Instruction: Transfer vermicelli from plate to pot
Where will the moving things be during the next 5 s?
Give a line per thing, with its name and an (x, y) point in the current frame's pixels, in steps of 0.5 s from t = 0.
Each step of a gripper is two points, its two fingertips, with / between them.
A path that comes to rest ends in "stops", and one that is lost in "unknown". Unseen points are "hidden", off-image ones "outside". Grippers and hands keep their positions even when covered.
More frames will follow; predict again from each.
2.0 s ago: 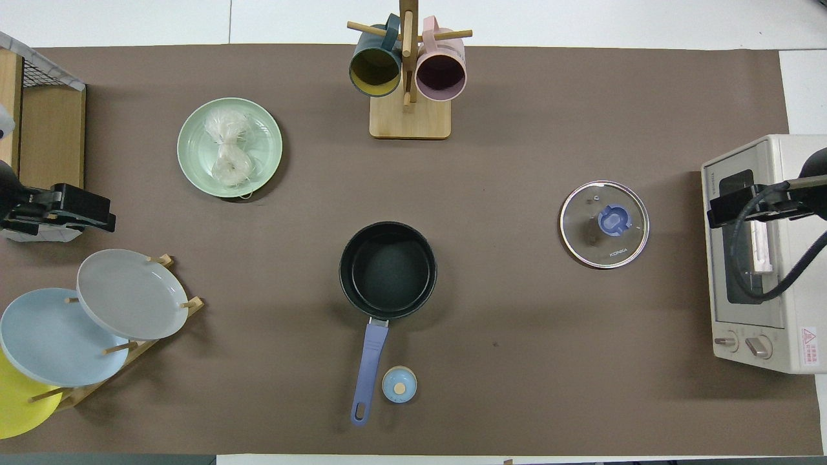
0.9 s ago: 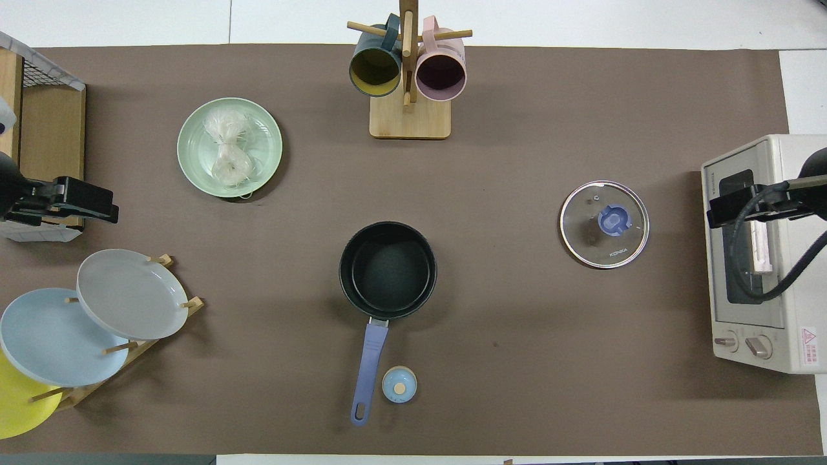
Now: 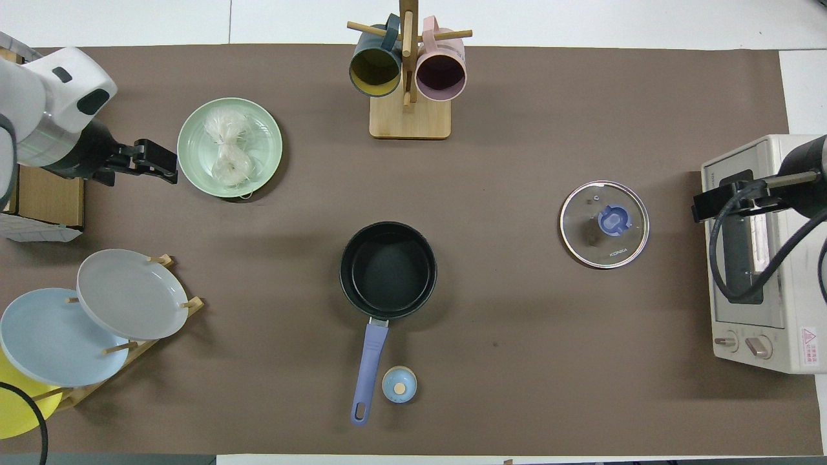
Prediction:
white vermicelli bundle: (230, 146) (230, 146) (230, 146) (230, 146) (230, 146) (228, 144) (215, 145) (264, 203) (358, 274) (396, 288) (397, 278)
glass lid with blue knob: (603, 225) (603, 225) (603, 225) (603, 225) (603, 225) (603, 225) (603, 225) (606, 225) (606, 226) (605, 219) (568, 216)
robot's left gripper: (170, 174)/(111, 177) (218, 158)/(168, 159) (239, 152)/(194, 151) (247, 151)/(203, 149) (244, 154)/(217, 152) (232, 148)/(220, 147) (222, 148)/(212, 149) (257, 205)/(243, 207) (375, 292)/(363, 294) (399, 292)/(387, 294) (401, 275)/(391, 276)
robot's right gripper: (770, 206)/(698, 215) (738, 198)/(671, 207) (677, 177)/(622, 184) (633, 201)/(585, 210) (628, 209)/(582, 217) (633, 209)/(588, 219) (636, 211)/(593, 221) (631, 213)/(595, 222) (627, 215)/(596, 223) (627, 205)/(595, 214) (582, 205)/(547, 212)

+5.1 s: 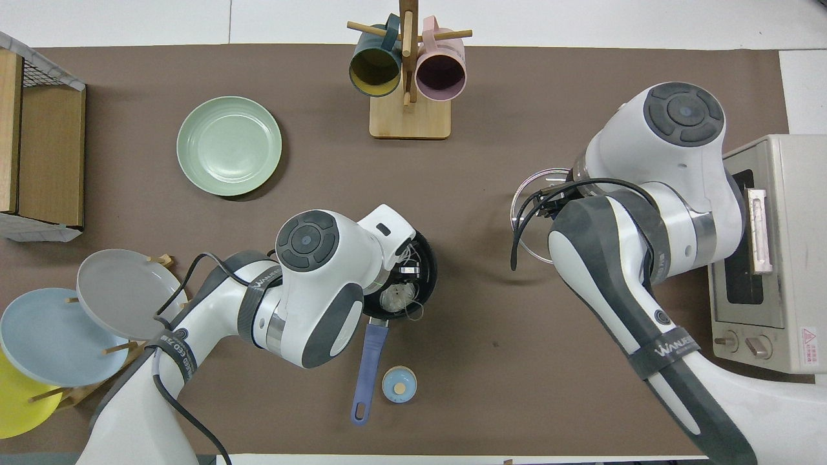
glass lid with blue knob: (558, 216) (537, 215) (440, 249) (390, 270) (389, 271) (388, 270) (388, 270) (388, 270) (388, 270) hidden hidden
robot's left gripper: (402, 276)/(388, 277) (378, 261)/(327, 265) (221, 228)/(167, 232) (151, 227)/(90, 226) (125, 211)/(56, 211) (114, 211)/(43, 211) (98, 209)/(23, 209) (116, 226)/(45, 226) (121, 224)/(50, 223) (121, 222)/(49, 224) (114, 219)/(42, 224)
robot's right gripper: (581, 205)/(546, 212) (569, 204)/(534, 210) (459, 235)/(420, 234) (410, 258)/(371, 255) (411, 264)/(373, 262) (410, 273)/(373, 272) (408, 267)/(372, 266) stops

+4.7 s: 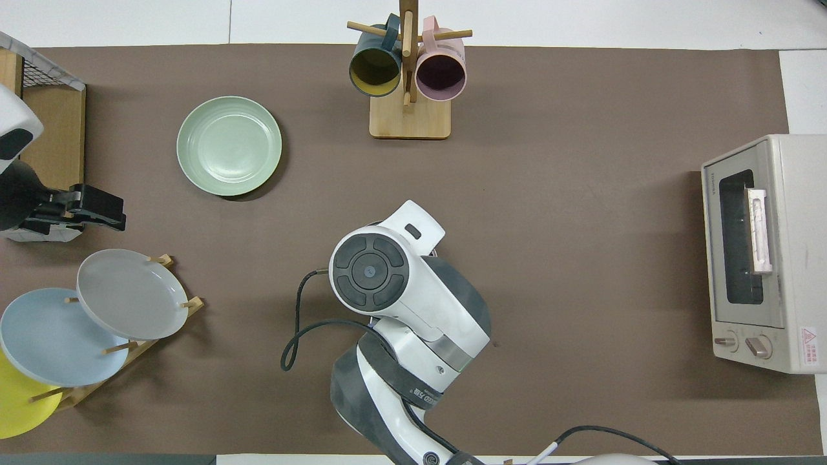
robot's right gripper: (405, 262)/(370, 264) (430, 242)/(379, 240) (527, 185)/(466, 184) (694, 195)/(619, 203) (767, 208)/(692, 218) (769, 211)/(696, 219) stops

